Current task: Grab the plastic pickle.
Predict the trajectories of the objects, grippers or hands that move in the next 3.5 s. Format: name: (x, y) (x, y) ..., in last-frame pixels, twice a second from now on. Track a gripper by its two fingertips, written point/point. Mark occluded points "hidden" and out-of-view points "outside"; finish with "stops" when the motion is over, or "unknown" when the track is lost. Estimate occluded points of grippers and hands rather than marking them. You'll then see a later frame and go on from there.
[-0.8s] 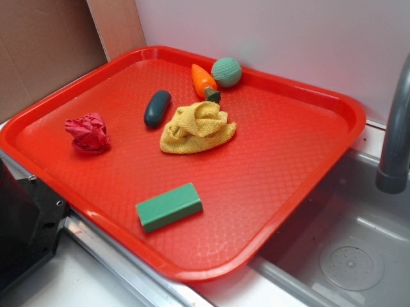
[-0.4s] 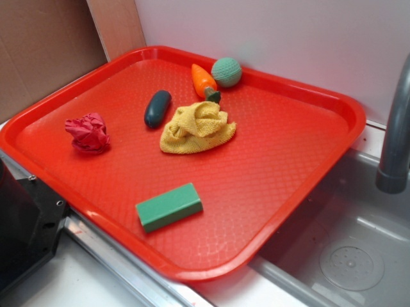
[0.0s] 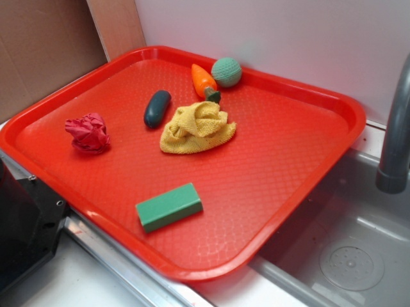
dark green plastic pickle: (157, 109) (157, 109) (157, 109) (157, 109) (160, 108) (157, 110) (123, 72) (90, 33)
robot's right gripper: outside (53, 24)/(106, 3) (106, 73)/(154, 54) (135, 111)/(179, 96) (149, 120)/(186, 108) (153, 119)/(182, 110) (125, 76)/(158, 75) (81, 29)/(113, 32)

